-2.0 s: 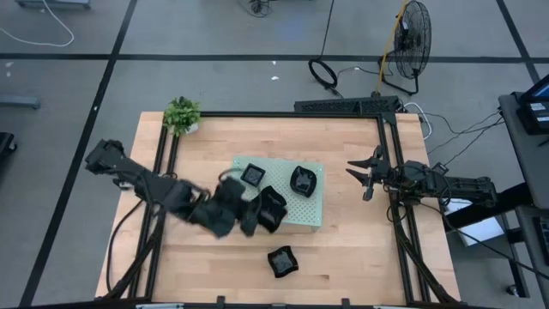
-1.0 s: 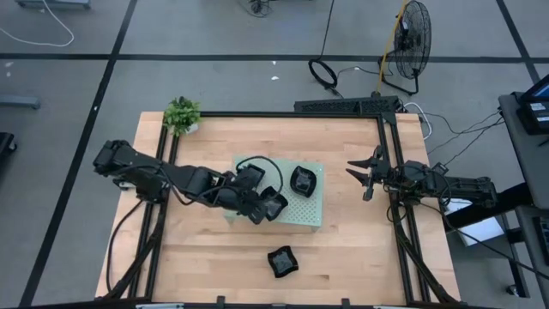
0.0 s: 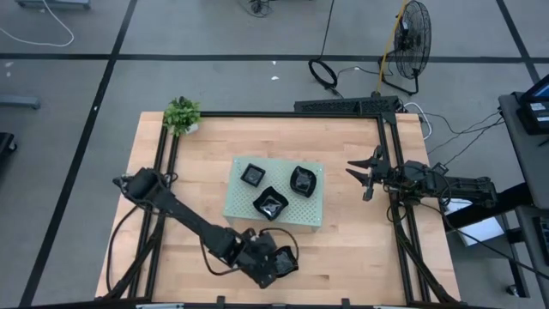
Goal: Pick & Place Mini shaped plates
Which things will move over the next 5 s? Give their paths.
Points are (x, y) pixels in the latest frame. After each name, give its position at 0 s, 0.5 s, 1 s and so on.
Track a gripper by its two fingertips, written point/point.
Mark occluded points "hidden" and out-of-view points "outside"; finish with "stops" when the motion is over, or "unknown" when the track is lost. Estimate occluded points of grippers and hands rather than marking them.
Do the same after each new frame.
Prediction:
black wavy square plate: (283, 261) (283, 261) (283, 261) (282, 261) (281, 261) (280, 253) (277, 232) (275, 211) (272, 204) stops
robot's left gripper: (271, 254)/(276, 264) (273, 248)/(277, 257) (271, 248)/(275, 257) (272, 250)/(276, 259) (273, 248)/(277, 257) (274, 256)/(274, 257) (274, 246)/(274, 247) (262, 195)/(262, 195) (261, 197)/(261, 197) (257, 194)/(262, 200) (242, 174)/(244, 183)

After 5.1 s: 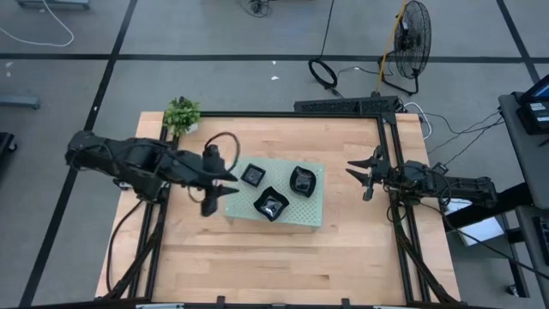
robot's left gripper: (240, 178)/(241, 188) (225, 177)/(225, 186) (215, 174)/(215, 182) (216, 170)/(216, 177) stops

